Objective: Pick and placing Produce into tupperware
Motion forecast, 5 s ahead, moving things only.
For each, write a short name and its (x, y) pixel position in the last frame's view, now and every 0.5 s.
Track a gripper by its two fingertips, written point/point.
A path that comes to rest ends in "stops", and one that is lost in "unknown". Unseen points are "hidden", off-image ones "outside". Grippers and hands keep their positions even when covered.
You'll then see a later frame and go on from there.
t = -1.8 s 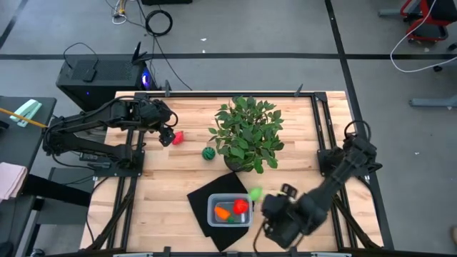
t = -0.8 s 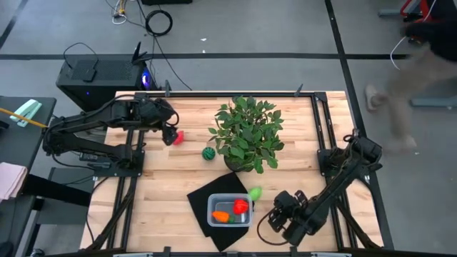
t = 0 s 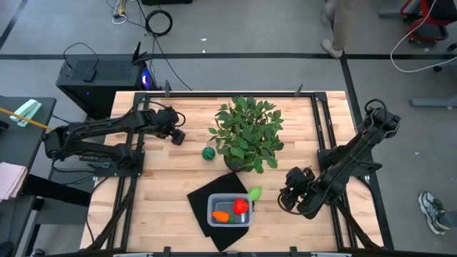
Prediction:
pink toy fruit: hidden hidden (178, 138) (178, 138) (178, 138) (185, 145) (193, 154) (194, 165) (192, 175) (194, 185) (201, 197)
robot's left gripper: (170, 131)/(180, 136) (174, 134)/(184, 139) (175, 136)/(185, 142) (176, 137)/(185, 142) (177, 137)/(185, 141) (185, 140)/(191, 144) (198, 152)/(199, 155) (198, 170)/(193, 173) (197, 176)/(192, 179) (198, 186)/(190, 189) (208, 199)/(202, 203)

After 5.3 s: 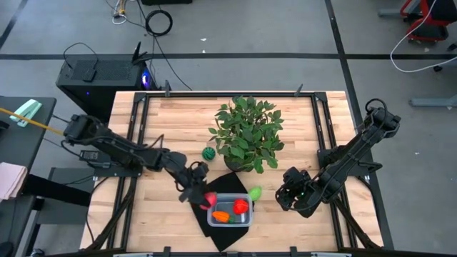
pink toy fruit: (208, 201) (213, 199) (215, 198) (219, 197) (223, 199) (222, 199) (222, 201) (223, 201) (222, 204) stops
robot's left gripper: (213, 201)/(210, 206) (217, 199)/(215, 205) (218, 197)/(217, 203) (223, 196)/(221, 204) (227, 197)/(225, 208) (226, 193)/(225, 204) (225, 197)/(223, 209) stops

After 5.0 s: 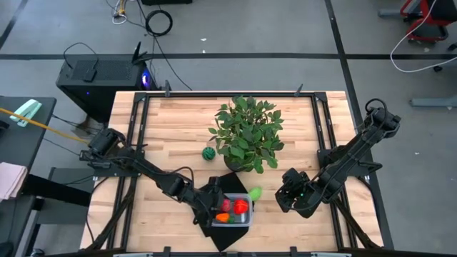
robot's left gripper: (228, 199)/(226, 211) (228, 199)/(226, 212) (228, 200)/(226, 213) (229, 197)/(227, 210) (221, 192)/(220, 201) (204, 179)/(204, 182) (190, 157)/(191, 162) (197, 137)/(198, 148) (206, 137)/(206, 153) (204, 143)/(203, 158) (207, 144)/(204, 162)

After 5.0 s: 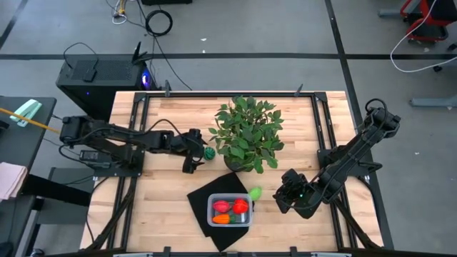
striped toy watermelon: (208, 153) (208, 153) (208, 153) (208, 153) (208, 153) (208, 153) hidden (197, 144) (199, 149) (201, 180) (210, 185)
robot's left gripper: (207, 144)/(204, 162) (208, 146)/(204, 164) (210, 145)/(205, 162) (211, 148)/(207, 165) (211, 150)/(206, 165) (210, 151)/(207, 164) (204, 150)/(201, 163) (200, 139)/(199, 153) (206, 140)/(204, 154) (208, 173)/(202, 190) (217, 180)/(212, 197)

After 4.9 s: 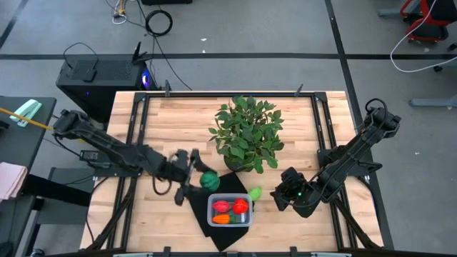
striped toy watermelon: (209, 181) (215, 198) (218, 207) (218, 205) (218, 203) (218, 204) (218, 205) (218, 208) (218, 211) stops
robot's left gripper: (216, 174)/(211, 191) (221, 199)/(215, 214) (224, 202)/(220, 217) (225, 199)/(221, 214) (223, 199)/(220, 213) (223, 198)/(219, 214) (224, 197)/(220, 214) (225, 196)/(220, 214) (229, 197)/(224, 216) (236, 195)/(231, 216) (250, 181)/(247, 202)
robot's right gripper: (270, 193)/(276, 189) (270, 193)/(276, 188) (269, 190)/(274, 186) (268, 189)/(273, 185) (267, 190)/(273, 185) (267, 190)/(272, 186) (267, 191)/(272, 187) (267, 191)/(272, 187) (268, 193)/(273, 188) (275, 198)/(280, 192) (291, 201)/(295, 193)

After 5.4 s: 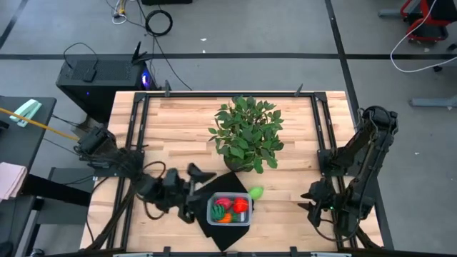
robot's left gripper: (214, 173)/(212, 191) (183, 145)/(183, 154) (179, 139)/(179, 144) (188, 141)/(189, 146) (189, 137)/(190, 142) (189, 138)/(190, 143) stops
robot's right gripper: (298, 204)/(302, 196) (296, 205)/(299, 198) (291, 201)/(295, 195) (281, 189)/(286, 183) (269, 194)/(272, 186) (264, 184)/(262, 174) (262, 185)/(260, 169) (261, 199)/(256, 183) (260, 201)/(253, 186) (258, 200)/(252, 187) (257, 197)/(253, 187)

